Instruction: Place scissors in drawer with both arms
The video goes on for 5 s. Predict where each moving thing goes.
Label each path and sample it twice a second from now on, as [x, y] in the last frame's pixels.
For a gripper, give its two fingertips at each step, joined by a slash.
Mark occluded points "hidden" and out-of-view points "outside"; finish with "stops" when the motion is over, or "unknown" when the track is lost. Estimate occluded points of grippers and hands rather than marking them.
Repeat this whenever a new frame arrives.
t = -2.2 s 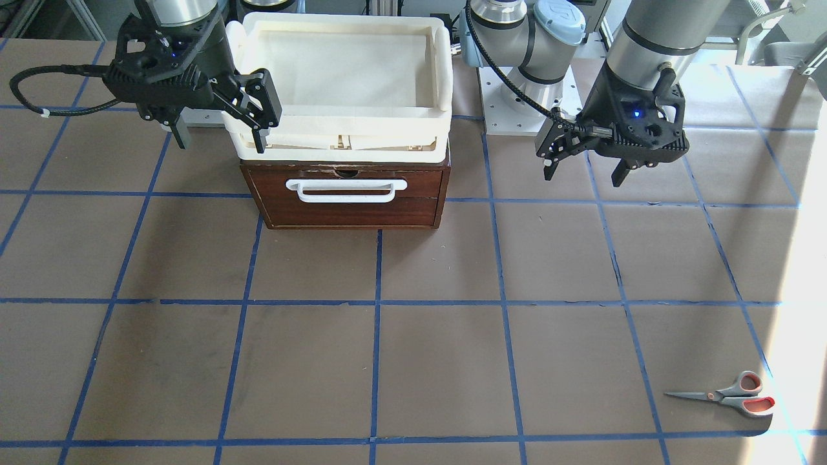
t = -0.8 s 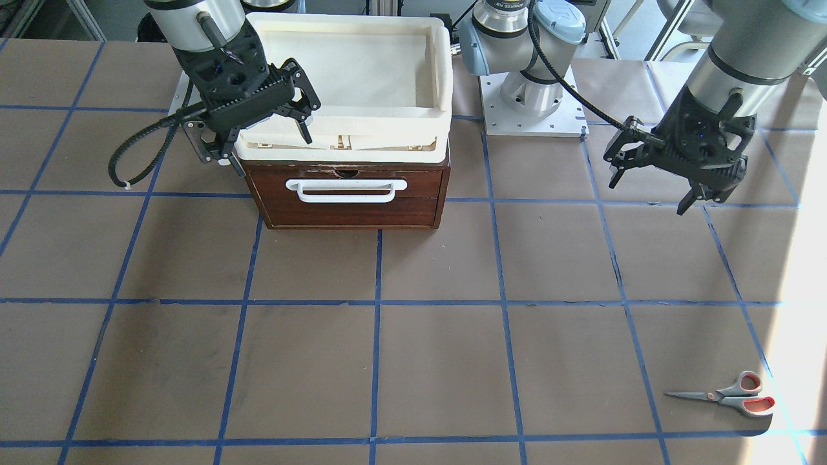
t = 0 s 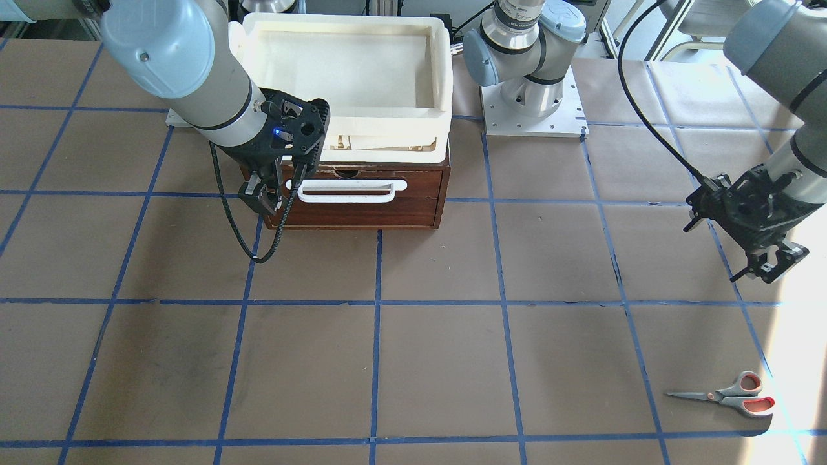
scissors with orange-grey handles: [731, 395] [731, 395] [731, 395] [731, 395] [731, 395] [731, 395] [731, 395] [733, 392] [735, 387] [738, 382] [732, 362]
wooden drawer with white handle: [348, 158] [348, 158] [348, 158] [348, 158] [348, 158] [348, 158] [348, 158] [347, 162] [347, 167] [346, 173] [345, 183]
robot's left gripper: [730, 277]/[688, 232] [737, 329]/[710, 281] [741, 380]/[721, 330] [743, 403]/[726, 353] [731, 408]/[716, 359] [726, 413]/[712, 365] [721, 411]/[709, 366] [722, 404]/[715, 379] [728, 399]/[723, 382] [736, 394]/[731, 377] [735, 375]/[730, 357]
robot's right gripper: [301, 146]/[287, 200] [315, 173]/[316, 228] [329, 191]/[336, 241] [341, 193]/[346, 243] [341, 191]/[346, 239] [347, 186]/[352, 233] [348, 187]/[352, 229] [347, 188]/[351, 223] [344, 197]/[348, 231] [340, 213]/[343, 247] [337, 229]/[339, 262]

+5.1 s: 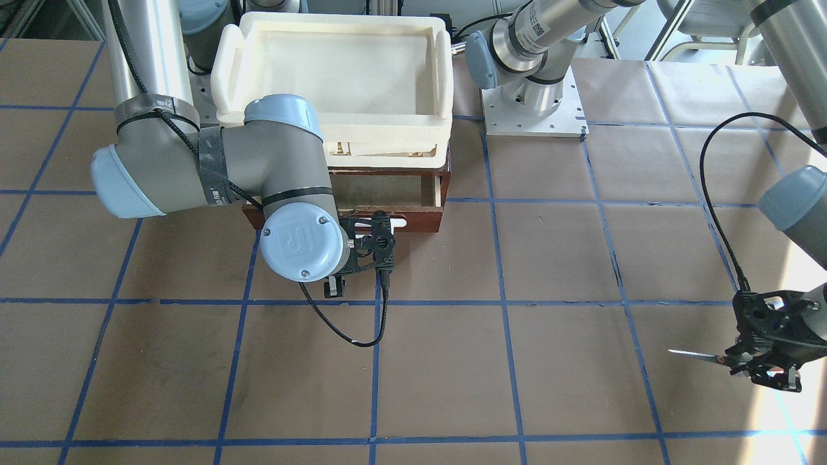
scissors with orange-grey handles: [731, 359] [714, 337] [696, 315] [666, 305] [634, 298] [599, 289] [559, 275] [514, 260] [465, 245] [417, 229] [401, 227]
wooden drawer with white handle: [345, 185] [344, 195] [343, 206] [342, 214] [341, 222] [340, 228] [339, 232] stops
robot's left gripper: [734, 373]/[729, 355] [730, 351]/[724, 332] [709, 331]/[704, 312] [671, 314]/[666, 295] [628, 309]/[624, 290] [590, 298]/[587, 279] [547, 286]/[545, 267] [515, 272]/[514, 253] [467, 257]/[467, 239] [408, 238]/[410, 221] [389, 230]/[391, 213]
robot's right gripper: [336, 231]/[339, 264] [334, 250]/[337, 282] [334, 263]/[337, 295] [333, 278]/[336, 309] [334, 290]/[336, 320] [331, 299]/[333, 329] [329, 302]/[332, 336] [314, 294]/[316, 349] [270, 273]/[262, 332] [205, 207]/[159, 259] [198, 177]/[126, 200]

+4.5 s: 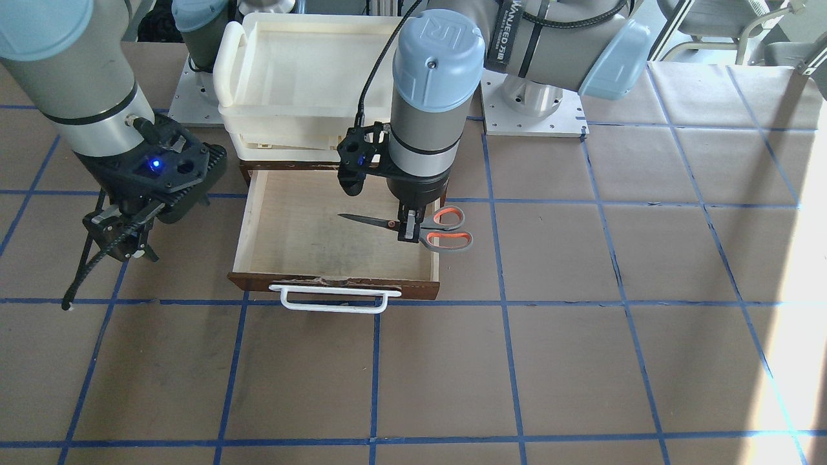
scissors with orange-grey handles: [416, 229] [401, 227] [386, 226] [374, 228] [373, 239] stops
robot's left gripper: [407, 238]/[409, 221] [389, 229]/[391, 213] [367, 231]/[370, 215] [366, 233]/[369, 217] [362, 241]/[366, 220] [365, 243]/[362, 196] [399, 226]/[364, 184] [495, 220]/[435, 198] [564, 209]/[502, 204] [604, 202]/[543, 201] [608, 192]/[547, 192]
robot's right gripper: [204, 206]/[158, 257] [198, 176]/[126, 199] [203, 165]/[133, 165] [204, 137]/[133, 132] [216, 123]/[144, 117] [235, 151]/[163, 149] [237, 154]/[167, 152] stops

